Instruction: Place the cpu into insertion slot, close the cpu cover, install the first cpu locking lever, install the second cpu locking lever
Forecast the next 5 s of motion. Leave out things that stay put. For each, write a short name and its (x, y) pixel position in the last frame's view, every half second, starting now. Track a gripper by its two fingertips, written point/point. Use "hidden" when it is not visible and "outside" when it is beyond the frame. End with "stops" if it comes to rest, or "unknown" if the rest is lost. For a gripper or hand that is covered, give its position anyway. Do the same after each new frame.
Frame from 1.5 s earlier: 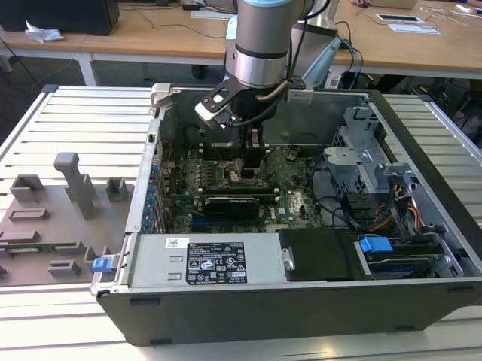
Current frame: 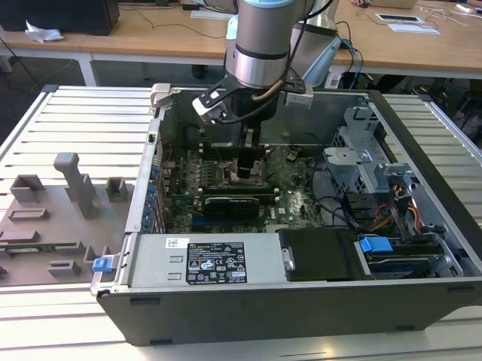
silver square CPU: (243, 173) (245, 173) (248, 173) (250, 172) (252, 172) (253, 172) (250, 172) (248, 172) (245, 173) stops
gripper: (244, 176)/(246, 162) (245, 176)/(245, 161) (246, 175)/(244, 160) (247, 175)/(244, 160) (253, 175)/(250, 160) (254, 175)/(251, 160) (252, 175)/(249, 159) (248, 175)/(246, 160) (246, 176)/(244, 160) (244, 178)/(242, 163) (243, 181)/(241, 165)

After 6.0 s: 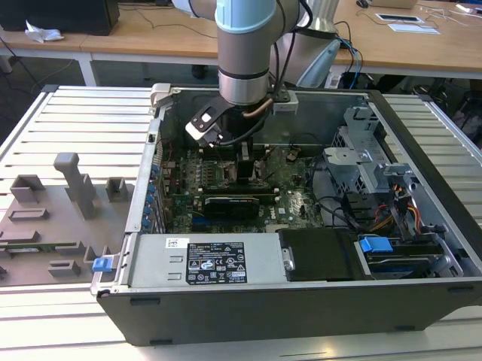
gripper: (243, 184)/(241, 169) (243, 181)/(241, 166) (243, 180)/(241, 165) (243, 181)/(241, 167) (244, 182)/(242, 167) (243, 183)/(241, 168) (244, 183)/(241, 167) (244, 179)/(242, 162) (244, 165)/(243, 159) (245, 152)/(245, 152) (246, 141)/(246, 141)

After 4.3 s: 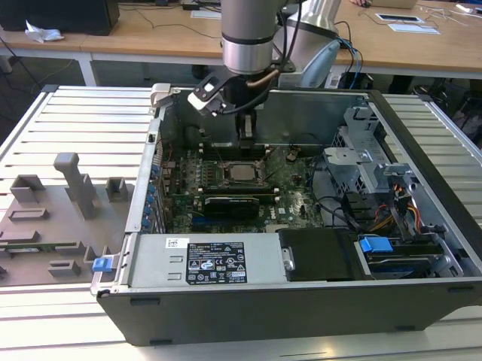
gripper: (244, 156)/(244, 155) (245, 146)/(245, 146) (246, 140)/(246, 139) (246, 140)/(246, 139) (246, 139)/(246, 139) (256, 139)/(256, 139) (267, 140)/(267, 139) (280, 140)/(280, 139) (289, 140)/(289, 139) (293, 140)/(293, 139) (297, 140)/(297, 139)

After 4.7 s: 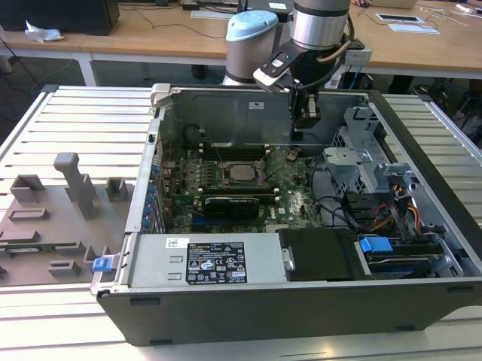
gripper: (295, 140)/(295, 139) (299, 140)/(299, 139) (302, 140)/(302, 139) (303, 141)/(303, 141) (302, 142)/(302, 142) (306, 142)/(306, 142) (307, 143)/(307, 143) (306, 145)/(306, 145) (306, 147)/(306, 147) (305, 150)/(305, 150) (304, 152)/(304, 152)

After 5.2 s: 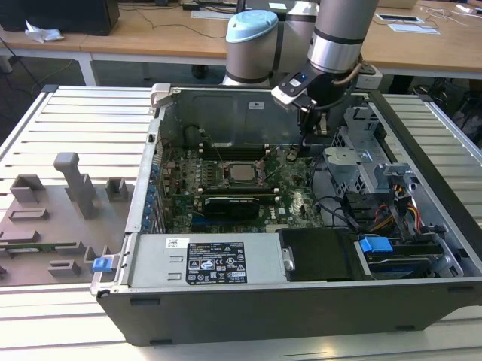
metal CPU socket cover: (272, 162) (272, 162) (272, 162) (270, 162) (267, 161) (265, 160) (263, 160) (262, 160) (261, 160) (252, 166) (243, 171)
gripper: (303, 153)/(303, 152) (297, 156)/(296, 156) (290, 157)/(290, 157) (285, 157)/(285, 157) (281, 157)/(281, 157) (279, 157)/(279, 157) (275, 157)/(275, 157) (273, 157)/(273, 157) (272, 157)/(272, 157) (268, 157)/(268, 157) (266, 158)/(266, 157)

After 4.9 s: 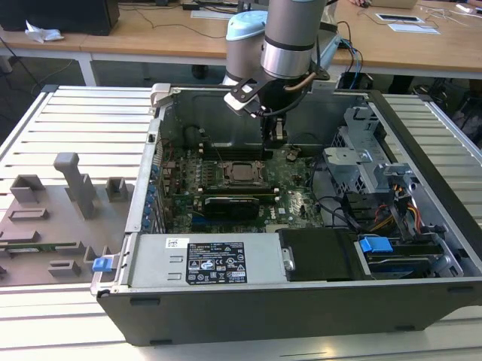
gripper: (266, 158)/(266, 157) (265, 158)/(265, 158) (264, 158)/(264, 158) (262, 158)/(262, 158) (259, 159)/(259, 159) (257, 161)/(257, 160) (251, 164)/(251, 164) (240, 168)/(240, 168) (231, 172)/(231, 171) stops

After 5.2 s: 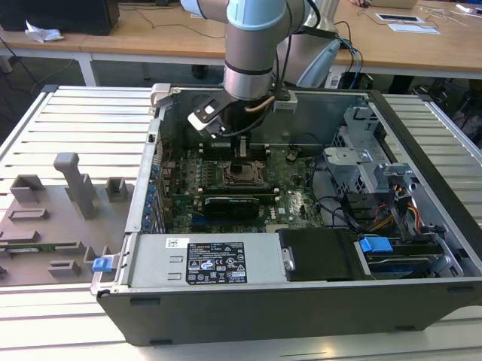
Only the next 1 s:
gripper: (235, 171)/(235, 171) (244, 171)/(244, 171) (244, 166)/(244, 166)

